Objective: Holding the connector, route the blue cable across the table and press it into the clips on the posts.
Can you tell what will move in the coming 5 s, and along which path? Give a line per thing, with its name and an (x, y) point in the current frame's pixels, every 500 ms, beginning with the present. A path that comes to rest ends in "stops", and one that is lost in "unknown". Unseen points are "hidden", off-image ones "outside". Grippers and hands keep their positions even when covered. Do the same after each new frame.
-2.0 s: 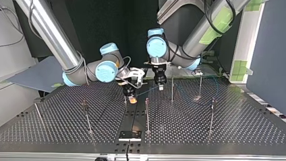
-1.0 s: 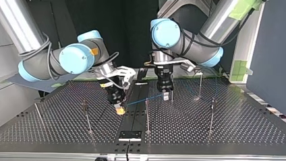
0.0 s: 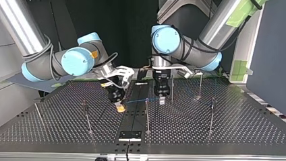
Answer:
blue cable with connector: (180, 93) (177, 94) (176, 94) (175, 95) (173, 94) (171, 92) (168, 90) (166, 89) stops
robot's left gripper: (162, 104) (163, 114) (165, 117) (164, 113) (160, 105) (152, 97) (138, 95) (127, 95) (127, 100) (130, 106) (130, 108)
robot's right gripper: (123, 105) (117, 110) (111, 113) (110, 113) (110, 108) (107, 103) (103, 102) (98, 103) (96, 103) stops

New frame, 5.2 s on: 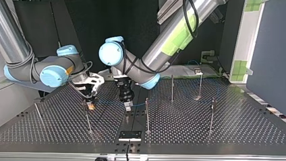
robot's left gripper: (130, 108) (130, 107) (132, 99) (134, 93) (135, 86) (136, 79) (138, 71) (134, 78) (134, 88) (133, 87) (137, 94)
robot's right gripper: (94, 103) (94, 103) (96, 99) (98, 90) (101, 85) (104, 82) (106, 81) (104, 82) (101, 83) (99, 85) (93, 89)

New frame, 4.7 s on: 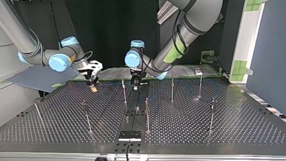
robot's left gripper: (136, 89) (137, 94) (138, 90) (135, 88) (126, 81) (110, 75) (109, 72) (111, 74) (107, 80) (105, 87) (106, 87)
robot's right gripper: (97, 87) (90, 89) (90, 90) (90, 89) (90, 89) (86, 89) (80, 92) stops

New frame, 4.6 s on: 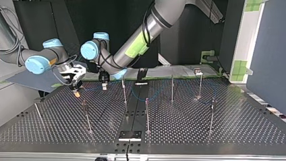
blue cable with connector: (157, 89) (157, 89) (156, 89) (155, 89) (151, 90) (148, 91) stops
robot's left gripper: (106, 87) (106, 86) (107, 86) (105, 88) (98, 92) (94, 93) (93, 93) (94, 96) (98, 102) (102, 105) (102, 110)
robot's right gripper: (80, 92) (80, 92) (80, 92) (78, 95) (69, 101) (63, 105) (60, 107) (64, 107) (65, 107) (66, 107) (64, 109)

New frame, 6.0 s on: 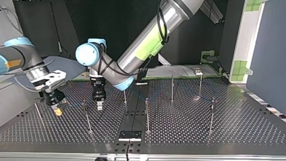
robot's left gripper: (100, 107) (100, 102) (91, 98) (96, 101) (98, 99) (99, 94) (111, 87) (116, 78) (126, 69) (134, 62) (138, 56)
robot's right gripper: (63, 109) (64, 108) (64, 108) (65, 108) (65, 108) (68, 108) (69, 108) stops

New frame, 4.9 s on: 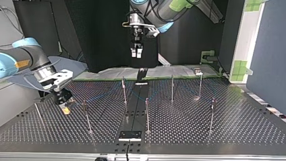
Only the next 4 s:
robot's left gripper: (137, 57) (147, 56) (157, 55) (169, 51) (176, 43) stops

